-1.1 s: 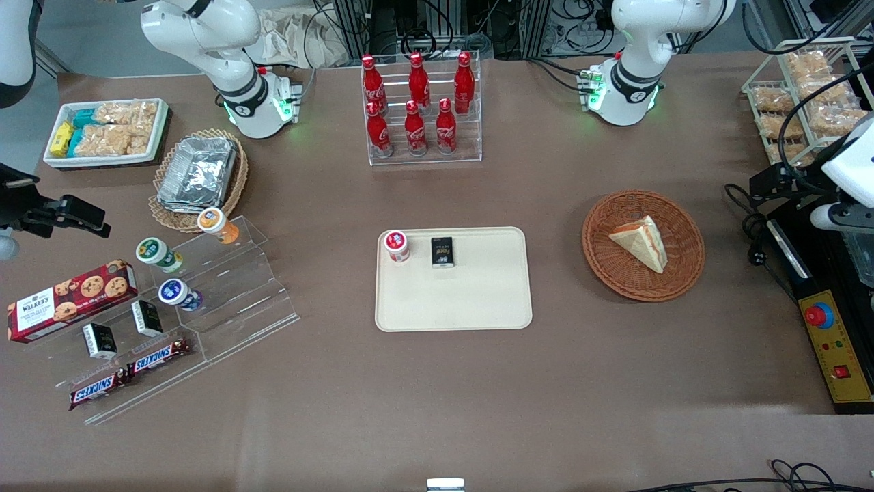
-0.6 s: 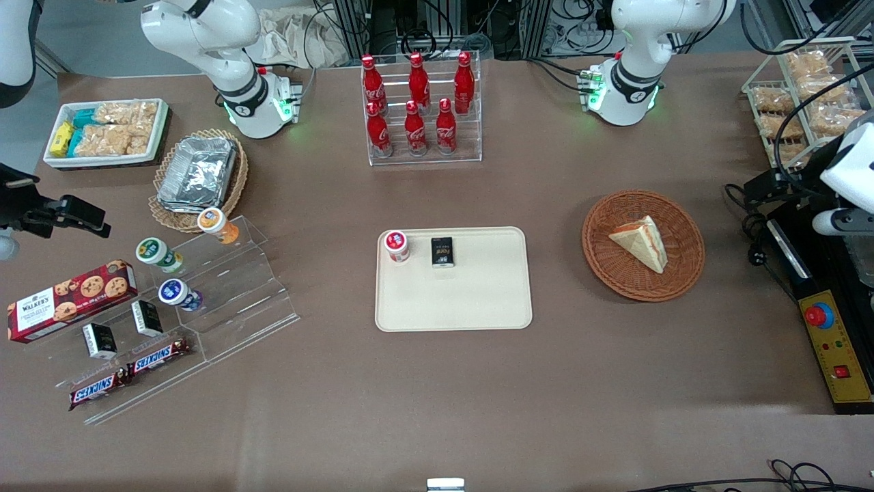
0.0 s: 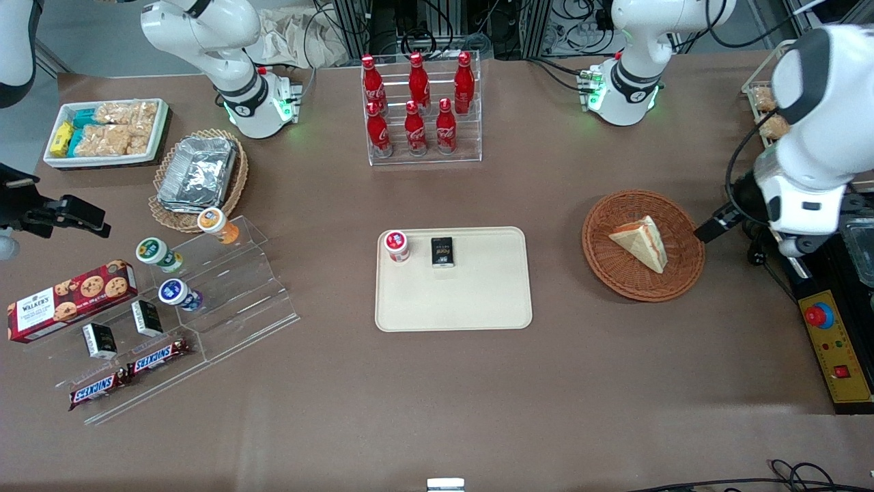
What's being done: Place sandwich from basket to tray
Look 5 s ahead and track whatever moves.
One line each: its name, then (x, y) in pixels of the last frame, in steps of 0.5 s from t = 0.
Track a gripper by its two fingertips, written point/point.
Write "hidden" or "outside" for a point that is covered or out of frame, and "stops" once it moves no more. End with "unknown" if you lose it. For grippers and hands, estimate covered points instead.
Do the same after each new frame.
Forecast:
triangular sandwich: (642, 242) (642, 242) (642, 242) (642, 242) (642, 242) (638, 251) (636, 242) (582, 252) (519, 274) (506, 282) (504, 284)
gripper: (700, 237)/(734, 208) (666, 239)/(689, 210) (651, 245)/(671, 217) (637, 251)/(656, 225) (634, 248)/(646, 232) (631, 249)/(638, 242) (631, 236)/(640, 230) (573, 233)/(585, 230) (510, 254)/(521, 254) (499, 271)/(508, 272) (495, 272)/(515, 274)

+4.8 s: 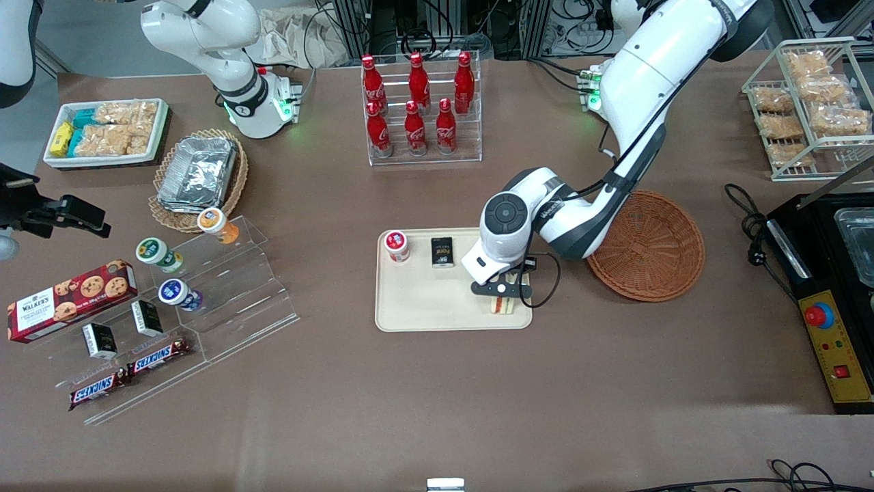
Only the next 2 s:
gripper: (499, 272)/(510, 273) (488, 273)/(522, 275) (516, 282)/(557, 276) (620, 244)/(668, 230) (721, 190)/(778, 185)

